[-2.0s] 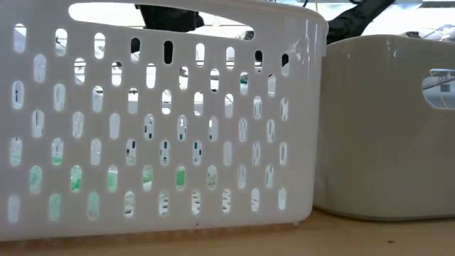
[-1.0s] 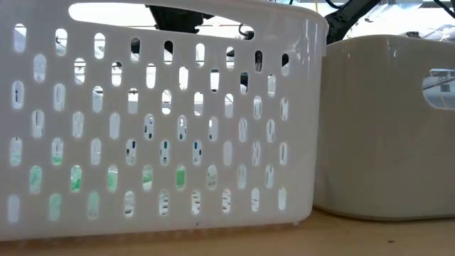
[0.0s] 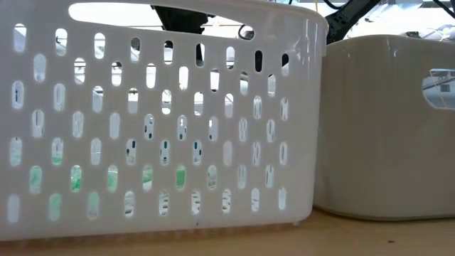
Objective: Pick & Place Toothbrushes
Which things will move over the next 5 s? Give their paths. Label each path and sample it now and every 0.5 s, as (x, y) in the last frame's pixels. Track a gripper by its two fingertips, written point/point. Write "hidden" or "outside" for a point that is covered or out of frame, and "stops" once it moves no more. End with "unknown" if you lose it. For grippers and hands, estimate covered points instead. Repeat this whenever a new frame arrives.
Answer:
left gripper: (189, 67)/(200, 64) (188, 69)/(199, 66) (184, 68)/(195, 65) (186, 58)/(195, 52) (189, 48)/(195, 40) (199, 38)/(205, 28) (206, 33)/(212, 22) (208, 32)/(216, 22) (212, 37)/(225, 30) (212, 44)/(225, 38) (199, 56)/(214, 52)
right gripper: (213, 74)/(222, 80) (216, 73)/(224, 78) (218, 72)/(225, 78) (218, 70)/(225, 75) (219, 68)/(225, 73) (217, 54)/(221, 58) (214, 40)/(217, 44) (212, 33)/(214, 36) (211, 34)/(214, 37) (213, 39)/(215, 43) (221, 62)/(226, 66)

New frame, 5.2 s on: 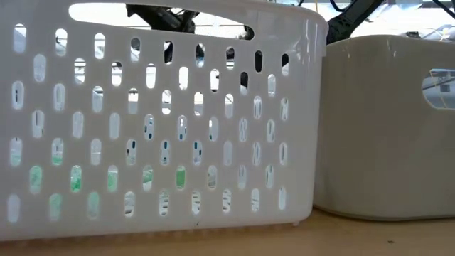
left gripper: (191, 63)/(206, 60) (164, 74)/(183, 73) (151, 80)/(169, 80) (148, 89)/(166, 92) (149, 103)/(166, 107) (154, 114)/(170, 117) (156, 121)/(172, 124) (156, 124)/(172, 127) (156, 124)/(172, 127) (156, 124)/(172, 127) (158, 111)/(173, 114)
right gripper: (226, 75)/(232, 80) (274, 80)/(281, 84) (328, 82)/(337, 84) (340, 84)/(348, 85) (341, 84)/(350, 85) stops

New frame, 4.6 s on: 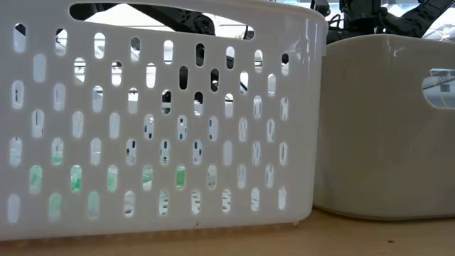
left gripper: (156, 124)/(172, 127) (158, 108)/(173, 111) (175, 80)/(191, 81) (171, 60)/(183, 59) (167, 41)/(175, 37) (155, 29)/(161, 24) (139, 22)/(145, 17) (128, 37)/(135, 32) (121, 65)/(131, 61) (118, 84)/(129, 81) (118, 90)/(131, 86)
right gripper: (344, 84)/(353, 85) (344, 84)/(353, 85) (344, 84)/(353, 85) (331, 73)/(339, 75) (318, 61)/(325, 65) (311, 53)/(318, 57) (308, 47)/(315, 51) (319, 50)/(327, 55) (340, 61)/(349, 65) (354, 70)/(366, 74) (360, 78)/(373, 81)

